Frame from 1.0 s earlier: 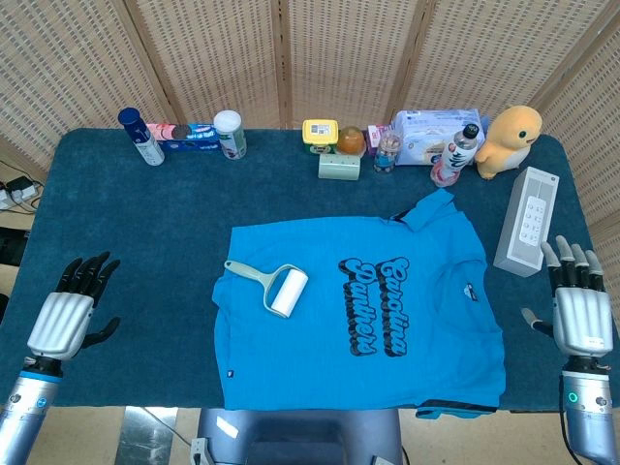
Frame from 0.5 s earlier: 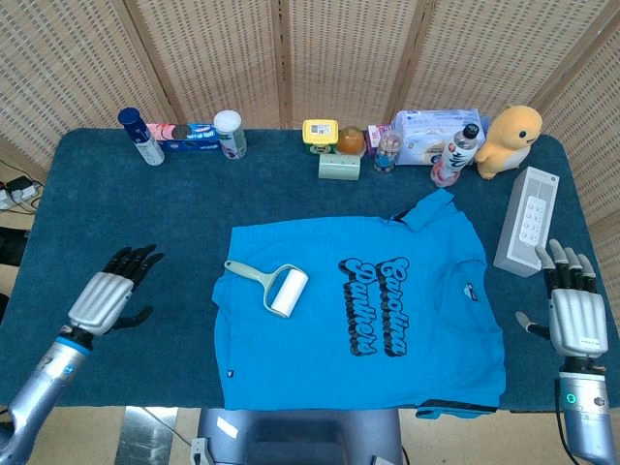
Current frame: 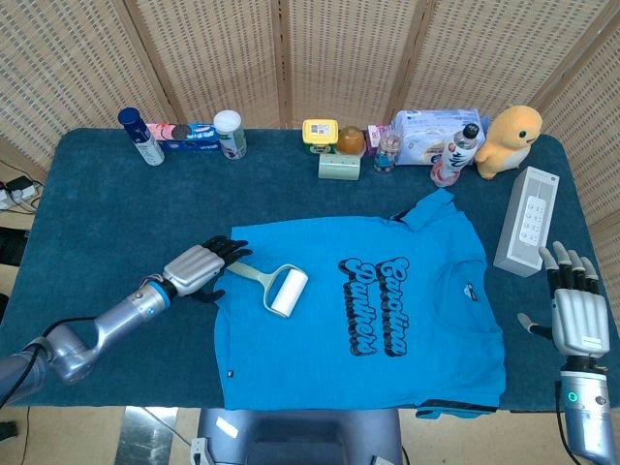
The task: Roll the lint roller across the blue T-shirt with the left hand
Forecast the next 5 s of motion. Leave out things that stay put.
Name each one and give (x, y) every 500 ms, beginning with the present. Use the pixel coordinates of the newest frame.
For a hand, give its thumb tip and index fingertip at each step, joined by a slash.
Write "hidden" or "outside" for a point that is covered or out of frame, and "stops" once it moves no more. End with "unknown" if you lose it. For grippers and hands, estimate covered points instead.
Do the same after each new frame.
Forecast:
pale green lint roller: (272, 287) (272, 287) (271, 288) (270, 289) (268, 288) (270, 282) (269, 280) (261, 266) (244, 266) (252, 268) (270, 268)
left robot hand: (223, 293)/(252, 252) (244, 291)/(273, 254) (248, 289)/(273, 262) (255, 286)/(267, 269) (255, 285)/(265, 269) (258, 283)/(267, 269) (256, 281)/(266, 267) (248, 268)/(257, 254) (232, 268)/(240, 254) (241, 270)/(250, 256) (259, 272)/(268, 257)
right robot hand: (520, 316)/(542, 249) (521, 314)/(543, 247) (522, 313)/(546, 246) (523, 312)/(549, 245) (524, 311)/(551, 244) (526, 311)/(553, 244) (524, 310)/(553, 244) (521, 312)/(549, 245) (517, 314)/(543, 247) (521, 313)/(549, 246) (524, 312)/(554, 244)

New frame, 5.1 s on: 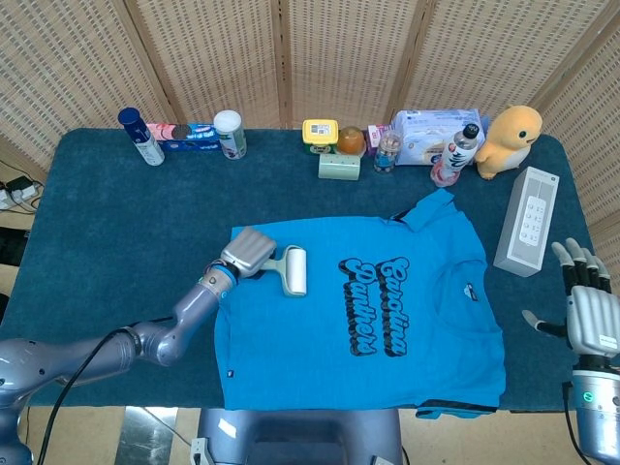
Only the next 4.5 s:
pale green lint roller: (273, 268) (296, 270) (313, 271) (316, 271) (291, 269) (263, 266) (231, 263) (226, 265) (217, 267) (212, 268)
left robot hand: (263, 272)/(271, 258) (286, 275)/(294, 261) (303, 277)/(312, 262) (306, 276)/(316, 261) (281, 274)/(290, 259) (252, 271)/(261, 257) (220, 269)/(228, 254) (211, 270)/(223, 241) (201, 272)/(224, 221) (161, 284)/(177, 232)
right robot hand: (525, 312)/(555, 244) (528, 311)/(559, 243) (529, 310)/(561, 243) (528, 311)/(559, 243) (526, 312)/(556, 244) (523, 313)/(553, 245) (520, 314)/(548, 247) (516, 317)/(543, 249) (512, 320)/(538, 251) (510, 322)/(532, 253)

